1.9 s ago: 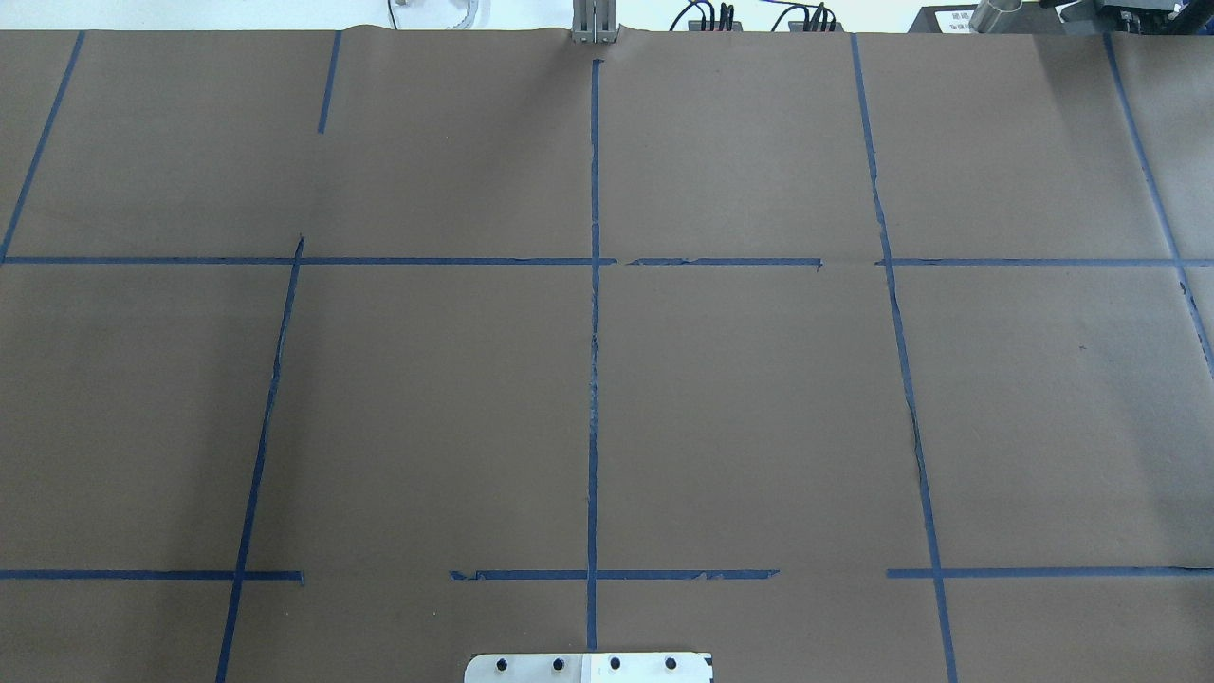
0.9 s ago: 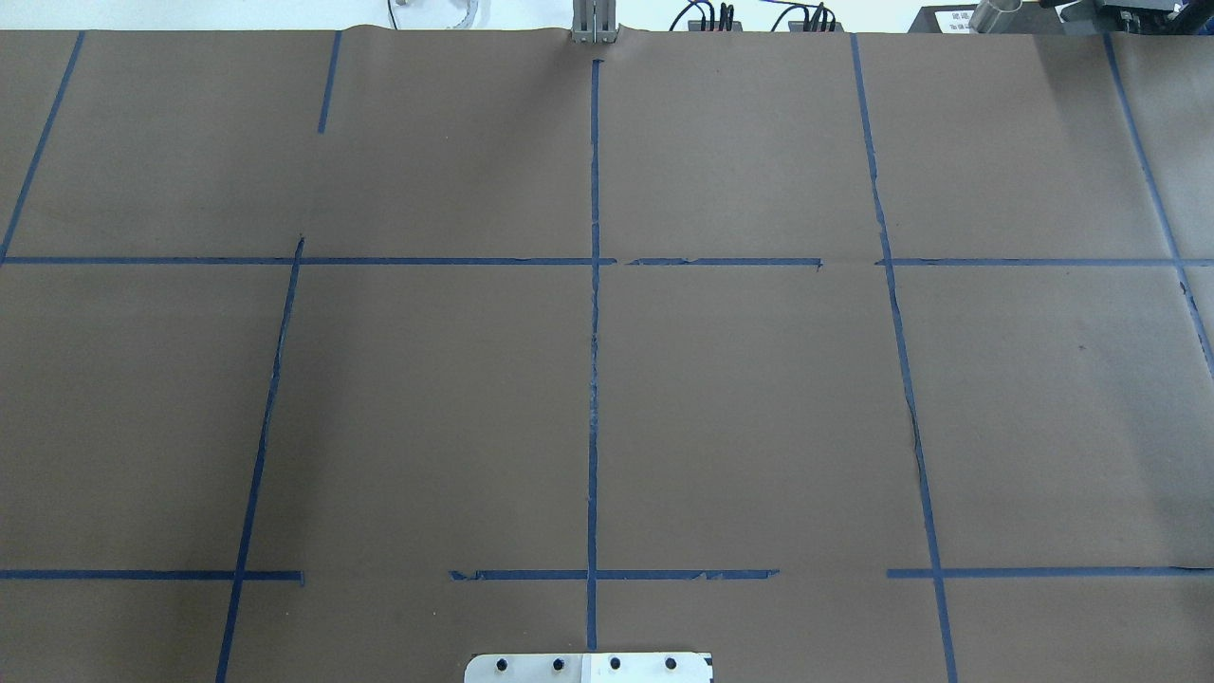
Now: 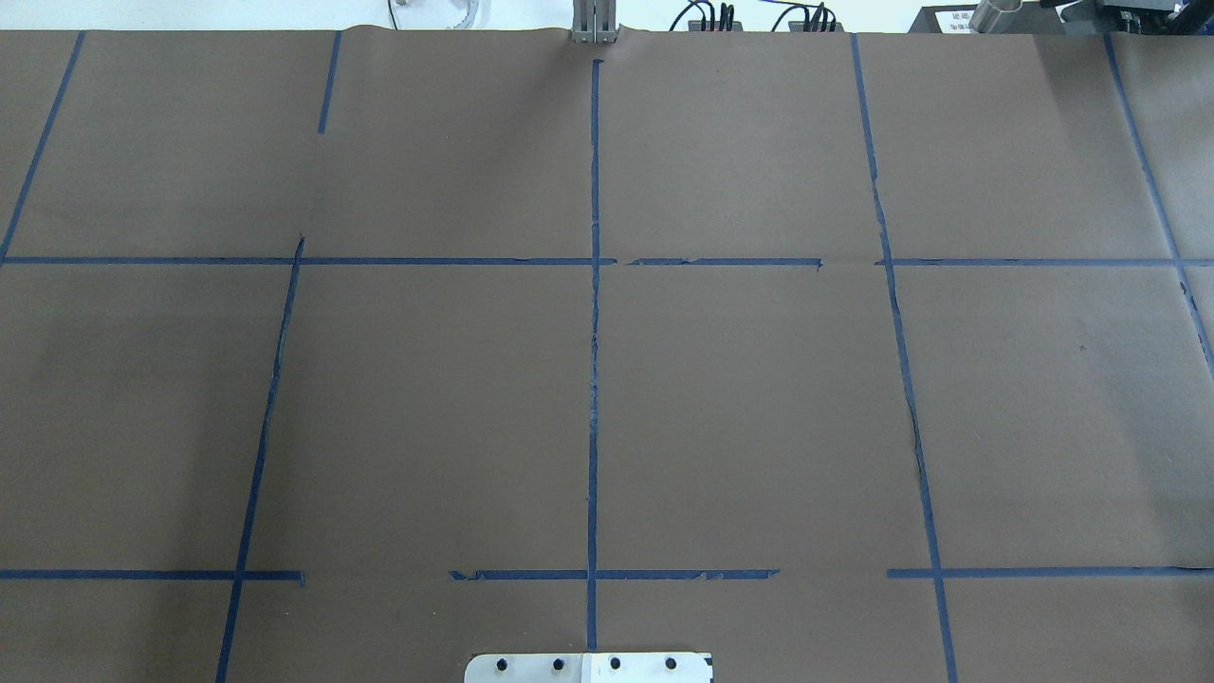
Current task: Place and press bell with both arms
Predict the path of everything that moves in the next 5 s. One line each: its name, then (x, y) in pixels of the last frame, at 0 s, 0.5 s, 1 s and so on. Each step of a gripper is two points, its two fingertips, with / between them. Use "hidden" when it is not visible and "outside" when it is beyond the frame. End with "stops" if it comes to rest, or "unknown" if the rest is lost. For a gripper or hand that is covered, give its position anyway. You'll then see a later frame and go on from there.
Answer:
blue desk bell: hidden hidden hidden hidden hidden hidden hidden hidden hidden (55, 392) (190, 317)
robot's left gripper: outside outside outside outside outside outside outside outside outside (30, 393)/(75, 399) (171, 305)/(219, 306)

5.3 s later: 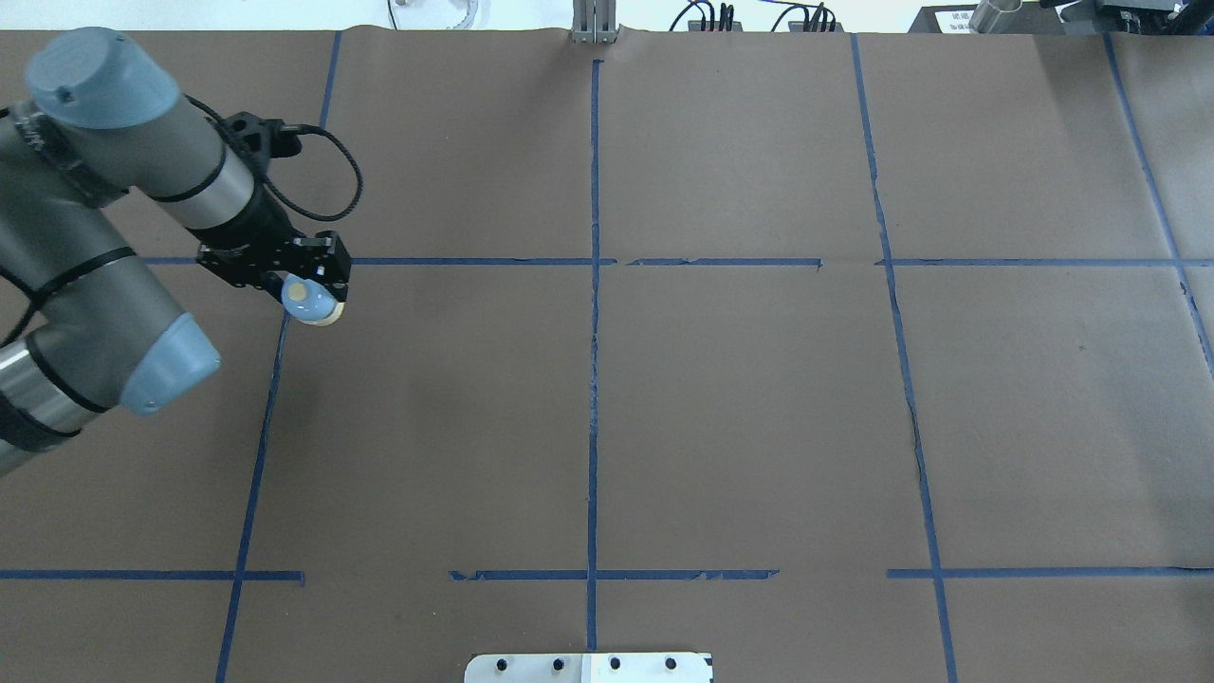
blue desk bell: (313, 298) (487, 284) (568, 271) (608, 271) (602, 271) stops
robot's left gripper: (294, 299)/(345, 297) (466, 288)/(515, 279) (555, 275)/(601, 263) (586, 276)/(629, 264) (578, 275)/(623, 263) (541, 243)/(605, 228) (384, 227)/(457, 223) (95, 209)/(170, 232) outside outside outside
robot's right gripper: outside outside outside outside outside outside outside (1190, 282)/outside (970, 239)/(1032, 226) (769, 249)/(839, 244) (624, 256)/(671, 259)

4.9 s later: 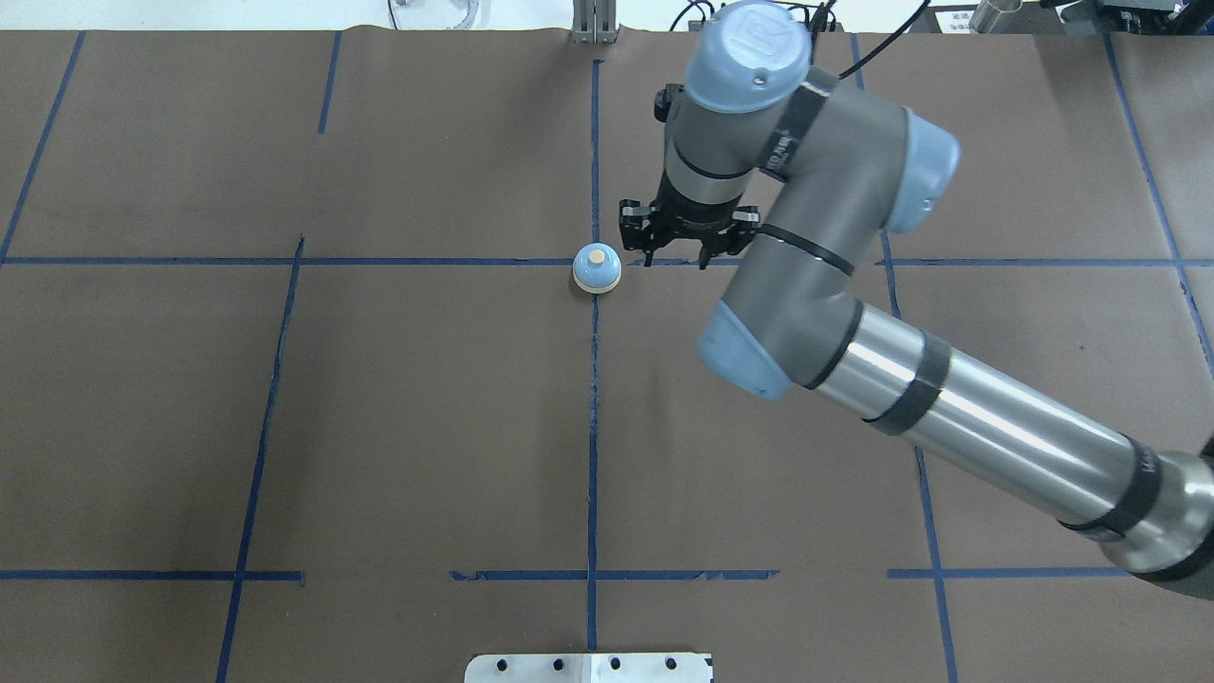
robot's right gripper: (646, 257)/(703, 260) (599, 246)/(602, 246) (595, 247)/(596, 247) (592, 255)/(593, 255) (595, 258)/(595, 258) (584, 246)/(584, 247) (569, 205)/(599, 209) (680, 157)/(750, 159) (920, 177)/(992, 163) (1144, 268)/outside outside

